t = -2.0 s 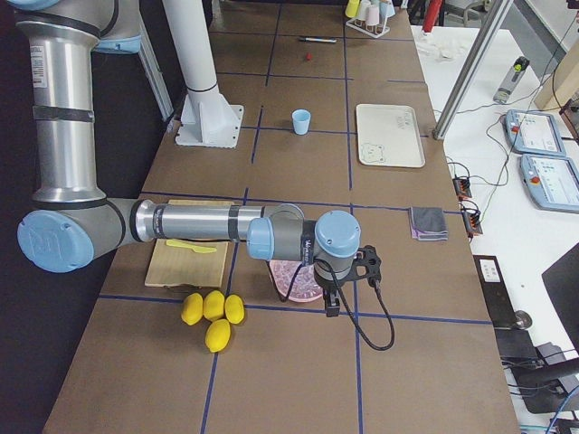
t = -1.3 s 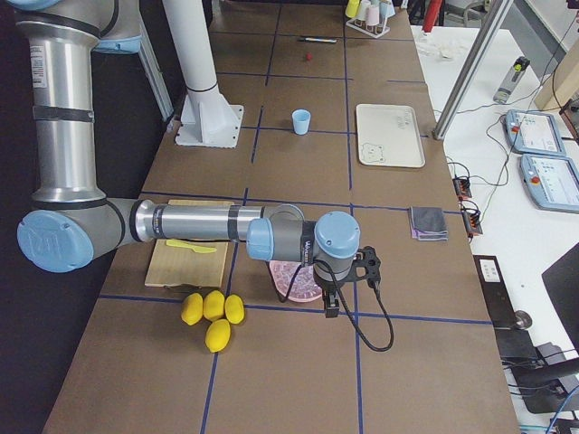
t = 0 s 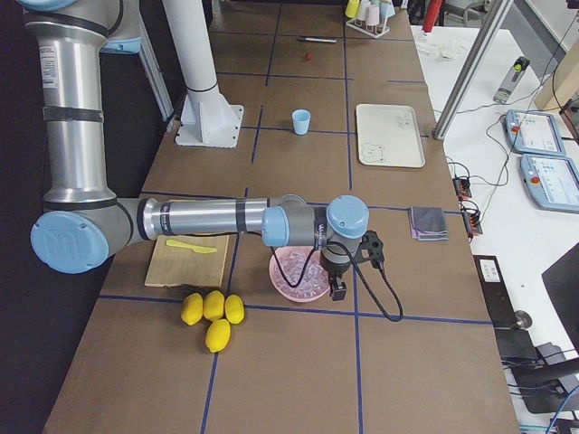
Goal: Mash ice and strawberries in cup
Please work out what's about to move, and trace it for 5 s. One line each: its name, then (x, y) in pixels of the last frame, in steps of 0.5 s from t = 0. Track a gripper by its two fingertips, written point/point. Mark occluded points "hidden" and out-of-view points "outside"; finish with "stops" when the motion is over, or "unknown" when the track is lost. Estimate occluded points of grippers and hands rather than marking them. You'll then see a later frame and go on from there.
robot's right gripper: (326, 263)/(333, 294) (324, 258)/(330, 284) (323, 253)/(330, 273) (320, 251)/(328, 268) (316, 254)/(323, 271) (314, 259)/(321, 275) (313, 260)/(319, 275) (311, 261)/(317, 276) stops

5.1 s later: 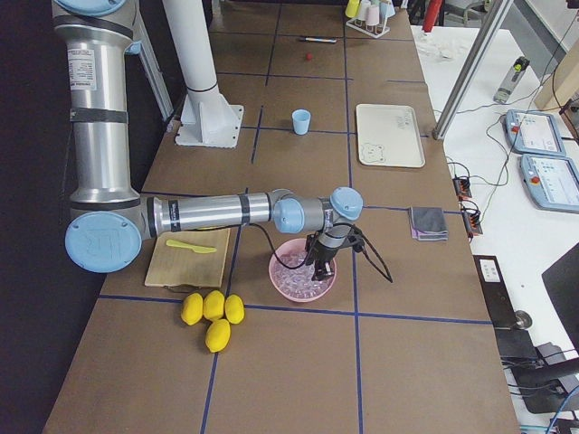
clear ice cube: (313, 278) (313, 278) (313, 278) (316, 275) (321, 246) (327, 202) (333, 158) (325, 127) (305, 109) (303, 101) (304, 102)
robot's right gripper: (308, 265)/(314, 279) (306, 265)/(312, 279) (308, 267)/(312, 277) (312, 266)/(315, 272) (322, 255)/(325, 262) (334, 219)/(336, 225) (336, 159)/(337, 164) (316, 117)/(316, 122) (298, 105)/(297, 110) (299, 99)/(298, 103) (300, 102)/(299, 106)

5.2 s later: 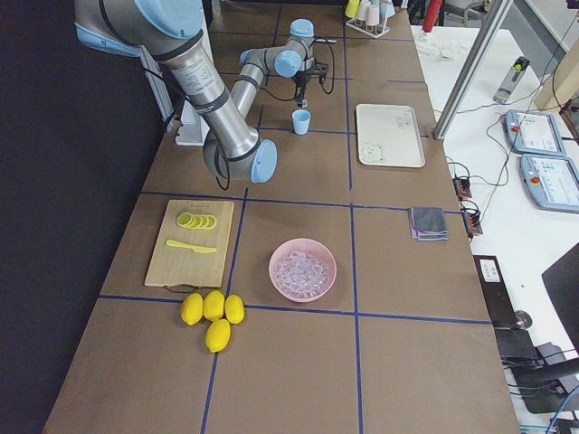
robot's right gripper: (300, 103)/(299, 107) (298, 104)/(297, 108) (298, 105)/(297, 109) (298, 103)/(297, 110) (306, 98)/(302, 111) (321, 104)/(318, 121) (323, 143)/(325, 162) (315, 184)/(325, 204) (307, 213)/(323, 234) (306, 235)/(324, 254) (304, 242)/(321, 260)

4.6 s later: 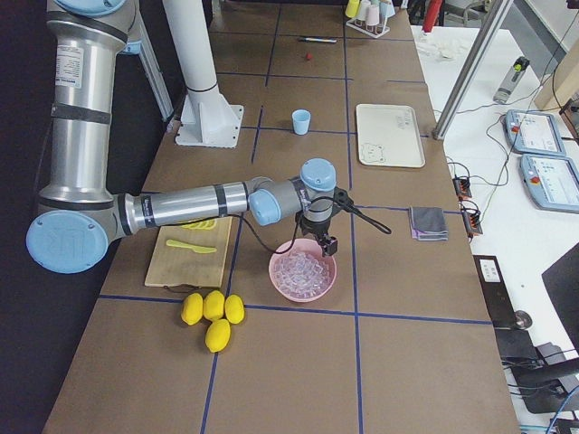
clear ice cube: (306, 269) (306, 269) (306, 269) (306, 269) (306, 269) (306, 269) (306, 269) (306, 269) (306, 269) (308, 263) (310, 255)
robot's right gripper: (306, 238)/(324, 257) (303, 242)/(319, 260) (296, 245)/(311, 262) (294, 248)/(308, 265) (294, 250)/(307, 266) (293, 251)/(306, 266) (293, 253)/(304, 267) (292, 254)/(304, 268) (292, 255)/(303, 269) (293, 257)/(302, 267) (296, 257)/(301, 262)

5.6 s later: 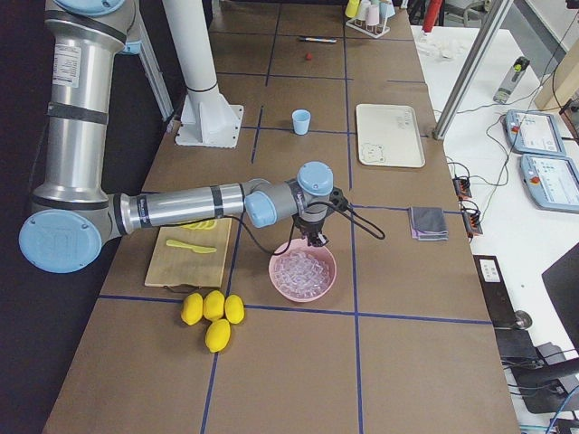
clear ice cube: (313, 245) (323, 189) (326, 145) (314, 129) (303, 114) (301, 112) (301, 115) hidden hidden hidden hidden
robot's right gripper: (307, 234)/(311, 239) (327, 184)/(331, 189) (320, 136)/(322, 141) (301, 116)/(301, 121) (300, 108)/(300, 111) (301, 108)/(301, 111) (300, 109)/(301, 113) (302, 101)/(302, 113) (312, 95)/(311, 110) (320, 119)/(320, 137) (320, 169)/(322, 190)

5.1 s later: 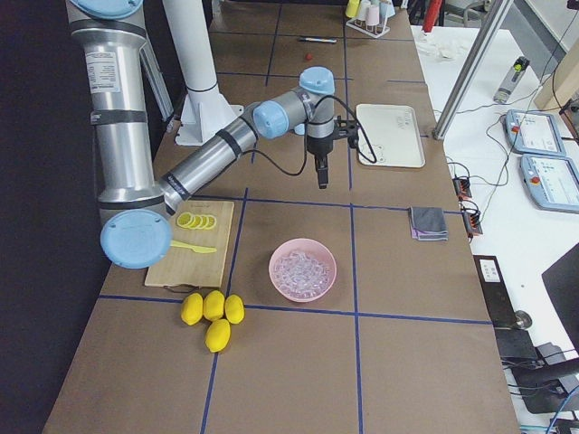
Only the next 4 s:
robot's left gripper: outside (328, 6)/(325, 13) (326, 14)/(324, 20) stops
robot's right gripper: (318, 175)/(322, 196) (307, 225)/(312, 249) (301, 253)/(305, 278) (299, 259)/(303, 280) (299, 265)/(303, 284) (298, 267)/(302, 284) (297, 268)/(300, 284) (296, 269)/(299, 283) (298, 271)/(300, 277)

